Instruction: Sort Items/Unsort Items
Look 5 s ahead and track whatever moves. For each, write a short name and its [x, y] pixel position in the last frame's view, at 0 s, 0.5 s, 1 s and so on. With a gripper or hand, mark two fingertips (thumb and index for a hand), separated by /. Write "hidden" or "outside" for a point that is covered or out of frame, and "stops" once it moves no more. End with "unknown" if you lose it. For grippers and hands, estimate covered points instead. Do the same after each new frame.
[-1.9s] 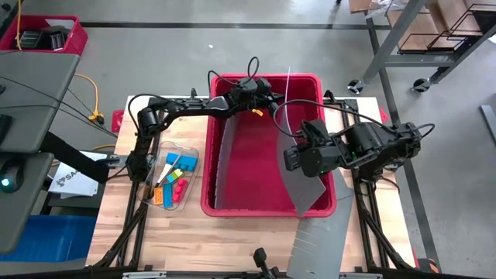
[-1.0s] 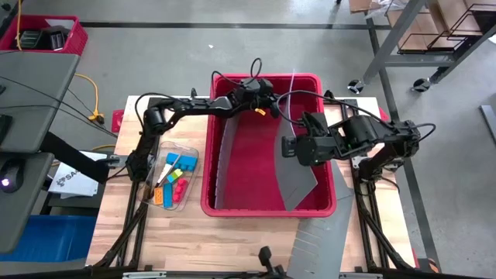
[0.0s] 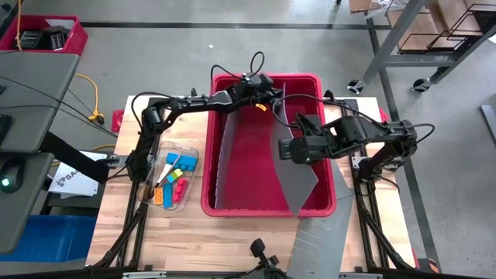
robot's left gripper: [283, 91]/[283, 91] [279, 101]/[279, 101] [277, 120]/[277, 120] [281, 120]/[281, 120] [289, 107]/[289, 107] [287, 105]/[287, 105] [283, 102]/[283, 102] [289, 106]/[289, 106] [285, 101]/[285, 101] [287, 99]/[287, 99] [282, 105]/[282, 105]
robot's right gripper: [291, 145]/[291, 145] [292, 143]/[292, 143] [292, 143]/[292, 143] [293, 147]/[293, 147] [294, 148]/[294, 148] [294, 144]/[294, 144] [294, 147]/[294, 147] [294, 150]/[294, 150] [294, 147]/[294, 147] [299, 152]/[299, 152] [298, 144]/[298, 144]

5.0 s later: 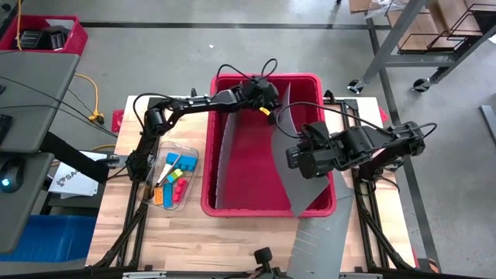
robot's left gripper: [282, 105]/[282, 105] [280, 118]/[280, 118] [283, 123]/[283, 123] [283, 118]/[283, 118] [282, 115]/[282, 115] [279, 125]/[279, 125] [280, 133]/[280, 133] [280, 134]/[280, 134] [280, 133]/[280, 133] [279, 122]/[279, 122] [288, 125]/[288, 125]
robot's right gripper: [298, 144]/[298, 144] [298, 144]/[298, 144] [296, 144]/[296, 144] [297, 144]/[297, 144] [297, 144]/[297, 144] [301, 138]/[301, 138] [302, 133]/[302, 133] [304, 115]/[304, 115] [303, 112]/[303, 112] [306, 112]/[306, 112] [304, 139]/[307, 134]

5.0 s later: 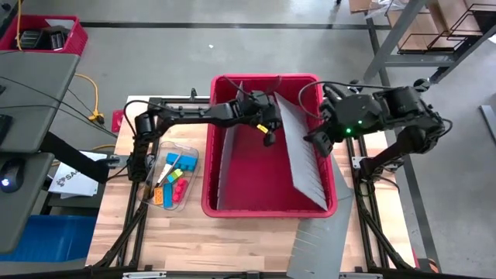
robot's right gripper: [304, 139]/[307, 134] [287, 156]/[292, 148] [285, 140]/[292, 133] [309, 141]/[312, 137] [286, 104]/[288, 102] [344, 85]/[346, 87] [311, 129]/[315, 129] [295, 162]/[299, 160] [295, 156]/[300, 155] [303, 152]/[308, 151] [312, 137]/[313, 136]

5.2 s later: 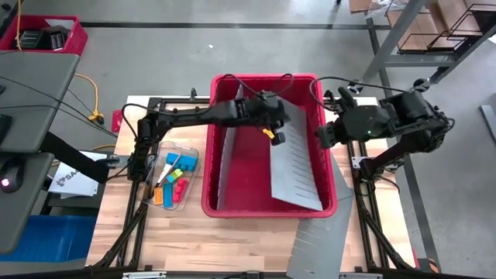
gray slotted divider: [294, 153] [294, 153] [293, 153] [295, 154] [295, 154] [294, 154] [291, 152] [274, 145] [277, 136] [264, 119] [272, 117]
robot's left gripper: [291, 120]/[291, 120] [256, 116]/[256, 116] [261, 130]/[266, 131] [272, 131]/[279, 130] [266, 131]/[275, 131] [270, 139]/[278, 138] [278, 128]/[279, 128] [272, 119]/[272, 119] [277, 105]/[277, 105] [259, 91]/[259, 91] [266, 91]/[266, 91]
robot's right gripper: [314, 135]/[315, 135] [314, 137]/[315, 137] [314, 136]/[314, 136] [314, 134]/[314, 134] [314, 133]/[314, 133] [314, 132]/[314, 132] [313, 133]/[313, 133] [314, 132]/[314, 132] [315, 120]/[315, 120] [318, 106]/[318, 106] [317, 95]/[317, 95]

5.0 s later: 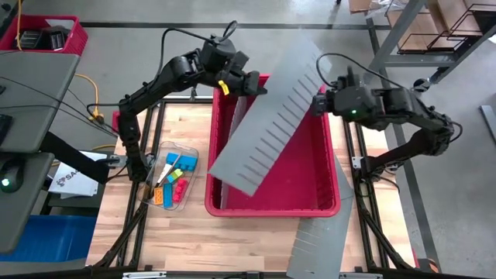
gray slotted divider: [272, 117] [285, 124] [295, 122] [295, 117] [299, 115] [292, 128] [269, 143] [266, 138] stops
robot's left gripper: [266, 91]/[266, 91] [277, 102]/[277, 102] [291, 98]/[291, 98] [295, 94]/[295, 94] [298, 101]/[298, 101] [311, 111]/[311, 111] [285, 112]/[285, 112] [214, 103]/[215, 104] [212, 106]/[218, 117] [218, 82]/[225, 95] [218, 77]/[225, 89]
robot's right gripper: [317, 95]/[317, 95] [304, 102]/[304, 102] [302, 106]/[302, 106] [299, 101]/[299, 101] [295, 100]/[295, 100] [296, 105]/[296, 105] [300, 114]/[300, 114] [273, 146]/[274, 144] [269, 148]/[276, 135] [267, 158]/[278, 150] [287, 182]/[299, 175]

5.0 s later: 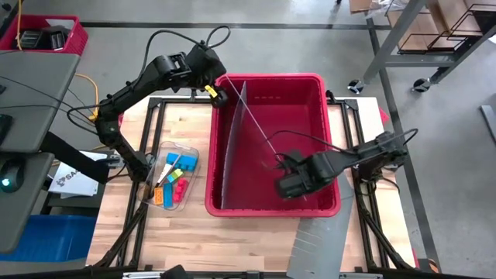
gray slotted divider: [266, 138] [266, 138] [267, 139] [267, 141] [268, 142] [271, 142] [273, 142] [276, 142] [280, 137] [286, 147] [293, 150]
large red plastic bin: [272, 146] [272, 146] [272, 146] [272, 146] [272, 146] [273, 146] [273, 147] [274, 147] [274, 149] [274, 154] [277, 155]
gray slotted divider: [232, 145] [232, 145] [232, 145] [232, 145] [232, 145] [234, 145] [236, 145] [238, 145] [239, 147] [238, 152] [239, 155]
human hand: outside outside [172, 274]/[177, 264] outside outside outside outside [169, 277]/[176, 274] [199, 274]/[209, 268] [226, 275]/[234, 268] [233, 274]/[242, 266]
robot's left gripper: [218, 77]/[225, 89] [219, 80]/[226, 91] [222, 71]/[227, 85] [231, 72]/[231, 86] [238, 83]/[235, 97] [246, 85]/[241, 98] [240, 93]/[240, 94] [238, 79]/[238, 79] [266, 77]/[266, 77] [278, 88]/[278, 88] [283, 95]/[283, 95]
robot's right gripper: [287, 182]/[299, 175] [295, 190]/[307, 183] [297, 192]/[298, 191] [298, 194]/[298, 194] [300, 194]/[300, 194] [298, 198]/[298, 198] [302, 186]/[302, 186] [298, 176]/[298, 176] [291, 190]/[291, 190] [295, 191]/[295, 191] [298, 191]/[298, 191]

